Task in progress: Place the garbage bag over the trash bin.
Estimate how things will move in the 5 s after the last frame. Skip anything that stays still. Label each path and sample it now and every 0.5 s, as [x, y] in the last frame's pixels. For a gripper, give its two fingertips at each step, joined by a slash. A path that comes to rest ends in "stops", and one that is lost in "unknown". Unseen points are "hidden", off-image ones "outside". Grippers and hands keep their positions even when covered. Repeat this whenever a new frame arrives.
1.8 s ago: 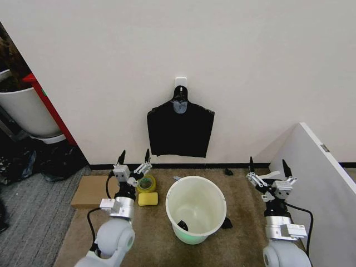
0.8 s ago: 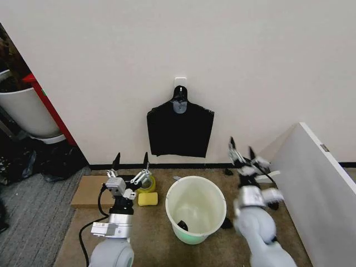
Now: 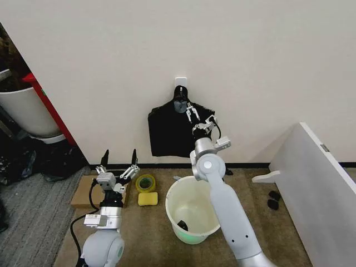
black garbage bag: [180, 127] [180, 127] [180, 127] [179, 128] [178, 129] [181, 134] [183, 142] [181, 145] [183, 135] [181, 133] [180, 131]
robot's right gripper: [195, 113]/[189, 100] [190, 114]/[183, 104] [185, 108]/[181, 103] [183, 104]/[183, 104] [178, 123]/[178, 123] [184, 157]/[184, 157] [185, 177]/[185, 177] [183, 190]/[183, 190] [193, 177]/[188, 183] [195, 153]/[179, 162] [182, 143]/[168, 148]

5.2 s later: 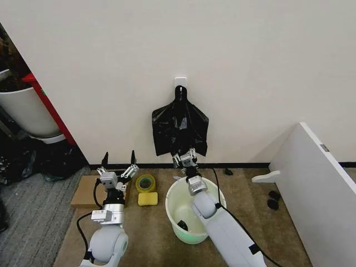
black garbage bag: [180, 130] [181, 131] [183, 131] [183, 131] [183, 131] [183, 131] [180, 133] [177, 140] [180, 147] [187, 150] [192, 159]
robot's left gripper: [109, 154]/[133, 152] [111, 153]/[135, 151] [127, 135]/[150, 144] [158, 124]/[170, 142] [165, 132]/[171, 145] [170, 139]/[171, 143] [156, 132]/[156, 132] [147, 143]/[147, 143] [143, 149]/[143, 149] [151, 140]/[151, 140] [156, 160]/[156, 160]
robot's right gripper: [185, 142]/[175, 145] [185, 143]/[185, 143] [189, 135]/[189, 135] [187, 136]/[187, 136] [187, 136]/[187, 136] [188, 135]/[188, 135] [191, 136]/[191, 136] [201, 149]/[201, 149] [209, 168]/[209, 168] [220, 156]/[219, 156] [223, 171]/[223, 171]

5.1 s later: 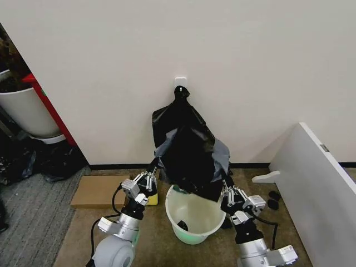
black garbage bag: [192, 161] [191, 174] [197, 178] [204, 177] [199, 191] [196, 200] [195, 209] [193, 217] [194, 218] [194, 218] [192, 220]
robot's left gripper: [156, 160]/[156, 160] [158, 152]/[158, 152] [173, 159]/[173, 159] [189, 174]/[189, 174] [183, 184]/[183, 184] [169, 190]/[169, 191] [155, 213]/[155, 213] [151, 223]/[151, 223] [155, 224]/[155, 224] [152, 223]/[153, 223] [130, 227]/[144, 231]
robot's right gripper: [223, 171]/[223, 171] [224, 166]/[224, 166] [224, 160]/[224, 160] [222, 160]/[222, 160] [214, 172]/[214, 172] [223, 196]/[223, 196] [226, 223]/[226, 223] [229, 237]/[229, 237] [230, 234]/[230, 234] [232, 232]/[229, 233] [248, 251]/[230, 254]

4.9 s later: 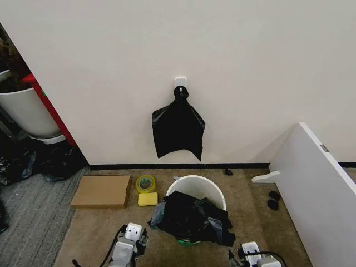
black garbage bag: [192, 220] [192, 220] [192, 220] [192, 220] [190, 217] [184, 211] [186, 207] [191, 204] [195, 208] stops
pale green trash bin: [196, 209] [196, 209] [196, 209] [196, 209] [194, 207] [190, 202] [197, 202] [204, 204] [207, 207] stops
robot's left gripper: [133, 227]/[146, 230] [121, 213]/[147, 217] [126, 183]/[151, 185] [126, 181]/[150, 182] [127, 180]/[151, 181] [128, 181]/[152, 181] [129, 181]/[152, 181] [128, 181]/[152, 181] [126, 182]/[150, 182] [126, 184]/[150, 184] [129, 187]/[153, 187]
robot's right gripper: [244, 247]/[229, 250] [247, 202]/[221, 204] [232, 165]/[214, 173] [215, 177]/[202, 187] [210, 183]/[202, 188] [212, 186]/[210, 187] [219, 196]/[219, 196] [229, 209]/[229, 209] [237, 197]/[226, 191] [217, 188]/[195, 190] [211, 190]/[200, 190]

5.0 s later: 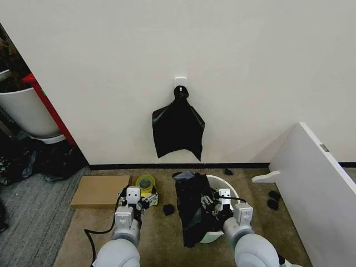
black garbage bag: [196, 208] [197, 207] [200, 207] [200, 207] [200, 207] [201, 208] [192, 196] [191, 187] [191, 178] [188, 173] [189, 173]
pale green trash bin: [209, 208] [210, 208] [210, 208] [210, 208] [210, 208] [214, 209] [198, 206] [193, 199] [191, 190] [187, 181] [187, 177]
robot's left gripper: [129, 187]/[153, 187] [151, 193]/[173, 191] [173, 195]/[193, 191] [178, 194]/[198, 192] [183, 200]/[201, 199] [187, 205]/[194, 204] [174, 199]/[174, 199] [164, 197]/[164, 197] [165, 180]/[165, 180] [162, 165]/[162, 165] [163, 162]/[163, 162]
robot's right gripper: [211, 190]/[200, 190] [211, 191]/[211, 191] [214, 196]/[214, 196] [215, 198]/[215, 198] [215, 196]/[214, 196] [215, 196]/[215, 196] [216, 183]/[216, 183] [226, 171]/[226, 171] [232, 181]/[232, 181] [213, 190]/[213, 190] [209, 198]/[206, 199]

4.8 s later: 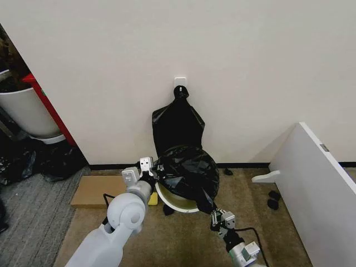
black garbage bag: [188, 175] [191, 170] [194, 167] [192, 169] [193, 169] [193, 169] [193, 170] [199, 174] [202, 171] [197, 170] [202, 175]
pale green trash bin: [186, 179] [189, 174] [192, 170] [191, 172] [192, 171] [192, 171] [192, 171] [199, 172] [202, 170] [197, 170] [202, 175]
robot's left gripper: [162, 161]/[162, 161] [164, 164]/[164, 164] [167, 163]/[167, 163] [165, 165]/[165, 165] [166, 165]/[166, 165] [166, 165]/[166, 165] [165, 165]/[166, 165] [171, 163]/[172, 163] [175, 167]/[176, 166] [169, 164]/[170, 164] [170, 165]/[171, 165]
robot's right gripper: [206, 200]/[206, 200] [233, 187]/[222, 189] [229, 181]/[206, 187] [222, 181]/[206, 188] [220, 185]/[206, 192] [216, 187]/[210, 190] [209, 191]/[209, 191] [193, 220]/[193, 220] [215, 198]/[215, 198] [234, 189]/[228, 198] [245, 157]/[225, 161]

